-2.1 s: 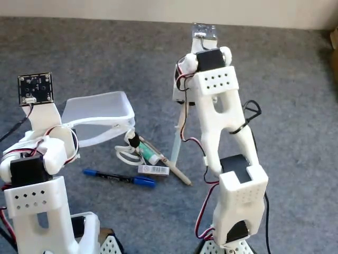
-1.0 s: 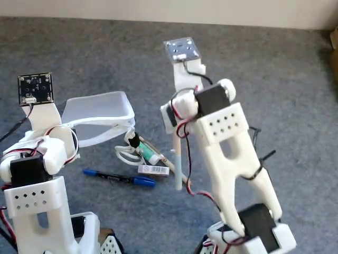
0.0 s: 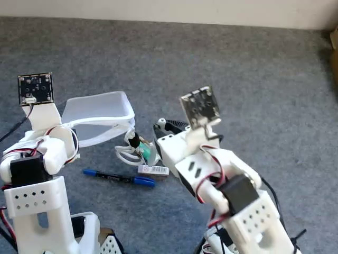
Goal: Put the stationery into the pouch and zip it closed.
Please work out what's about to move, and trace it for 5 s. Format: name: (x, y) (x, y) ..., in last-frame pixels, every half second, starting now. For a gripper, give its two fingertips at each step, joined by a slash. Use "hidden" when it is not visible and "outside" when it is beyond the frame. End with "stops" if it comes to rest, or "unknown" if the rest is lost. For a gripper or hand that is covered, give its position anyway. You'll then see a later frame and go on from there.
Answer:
translucent white zipper pouch: (97, 119) (97, 119) (97, 119) (97, 119) (97, 119) (95, 119) (85, 119) (75, 119) (67, 120) stops
pastel pink and blue highlighter: (157, 142) (159, 133) (144, 122) (121, 130) (106, 132) (87, 132) hidden hidden hidden hidden hidden
left gripper: (61, 133)/(67, 133) (61, 133)/(67, 133) (61, 133)/(67, 133) (61, 133)/(67, 133) (61, 133)/(67, 133) (59, 134)/(65, 133) (51, 136)/(56, 135) (42, 138)/(47, 137) (35, 140)/(40, 138) stops
right gripper: (155, 125)/(166, 121) (165, 122)/(176, 117) (157, 117)/(166, 111) (131, 129)/(138, 120) (122, 134)/(133, 122) (124, 138)/(143, 117) (125, 144)/(144, 124) (125, 150)/(145, 131) (127, 155)/(146, 138) (131, 156)/(149, 140) (136, 157)/(152, 142)

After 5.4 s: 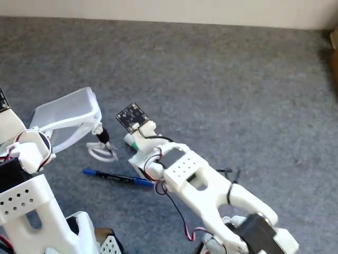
green and white glue stick: (143, 149) (144, 148) (145, 147) (146, 147) (160, 139) (173, 129) (178, 125) (179, 127) (179, 130) (180, 131) (179, 134)
right gripper: (139, 158)/(154, 144) (141, 156)/(154, 144) (143, 154)/(153, 144) (144, 151)/(153, 144) (156, 142)/(165, 136) (167, 130)/(176, 124) (171, 124)/(181, 118) (170, 124)/(183, 118) (169, 125)/(184, 117) (168, 124)/(185, 116) (170, 128)/(182, 122)

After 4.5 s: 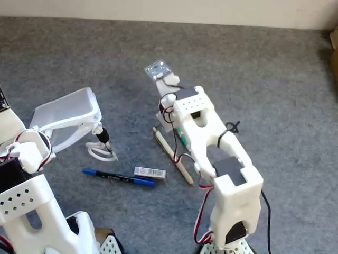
translucent white zipper pouch: (67, 120) (67, 120) (67, 120) (67, 120) (67, 120) (67, 120) (67, 120) (67, 120) (68, 119) (75, 117) (77, 117)
green and white glue stick: (180, 131) (179, 134) (179, 134) (178, 139) hidden hidden (149, 135) (145, 139) (142, 141) (135, 143) (139, 145)
left gripper: (35, 140)/(40, 138) (35, 140)/(40, 138) (35, 140)/(40, 138) (35, 140)/(40, 138) (35, 140)/(40, 138) (35, 140)/(40, 138) (35, 140)/(40, 138) (35, 140)/(40, 138) (37, 139)/(42, 137) (46, 135)/(51, 134) (48, 135)/(53, 133)
right gripper: (168, 124)/(185, 116) (170, 128)/(182, 122) (170, 128)/(179, 122) (167, 131)/(176, 126) (160, 132)/(170, 127) (150, 133)/(161, 126) (139, 131)/(152, 123) (132, 134)/(146, 126) (128, 136)/(142, 127) (121, 139)/(136, 129) (126, 142)/(142, 130)

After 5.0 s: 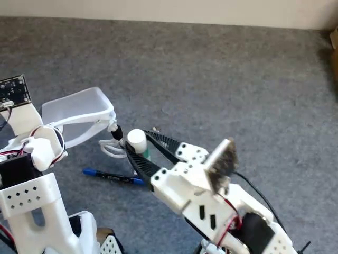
green and white glue stick: (139, 145) (149, 150) (145, 144) (122, 146) (91, 137) (78, 128) (77, 128) (79, 129) (80, 130) hidden hidden
right gripper: (126, 142)/(142, 130) (137, 148)/(154, 135) (132, 144)/(144, 131) (110, 146)/(121, 132) (79, 136)/(90, 121) (66, 127)/(76, 114) (67, 128)/(76, 115) (68, 130)/(78, 117) (70, 132)/(80, 118) (71, 134)/(82, 117) (72, 137)/(86, 115)

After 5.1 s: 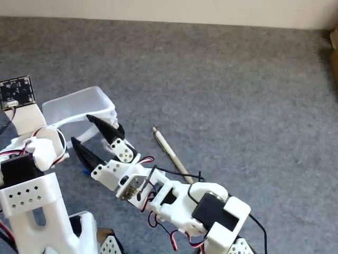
translucent white zipper pouch: (78, 116) (77, 117) (77, 118) (77, 118) (77, 118) (77, 118) (76, 118) (73, 120) (73, 120) (69, 121) (69, 121)
left gripper: (50, 135)/(54, 134) (49, 136)/(53, 134) (49, 136)/(53, 134) (49, 136)/(53, 134) (49, 136)/(53, 134) (49, 136)/(53, 134) (47, 136)/(52, 135) (42, 138)/(46, 136) (42, 138)/(46, 136) (37, 140)/(42, 138) (37, 140)/(42, 138)
right gripper: (72, 138)/(87, 115) (72, 137)/(85, 116) (74, 135)/(80, 126) (76, 132)/(79, 128) (86, 140)/(88, 137) (112, 140)/(114, 136) (146, 132)/(149, 129) (152, 131)/(155, 128) (155, 131)/(159, 127) (158, 135)/(166, 130) (160, 142)/(172, 135)

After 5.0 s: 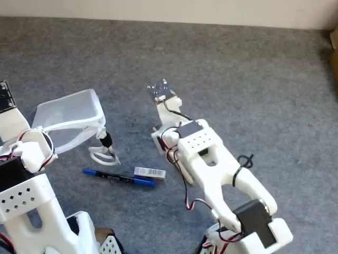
beige ballpoint pen: (173, 156) (173, 156) (173, 156) (172, 157) (171, 157) (171, 158) (172, 157) (175, 156) (172, 160) (173, 164) (172, 161)
right gripper: (160, 142)/(172, 135) (160, 144)/(173, 137) (161, 145)/(174, 138) (160, 144)/(173, 136) (160, 142)/(172, 135) (157, 143)/(170, 135) (150, 146)/(163, 137) (151, 149)/(163, 141) (157, 147)/(163, 143) stops

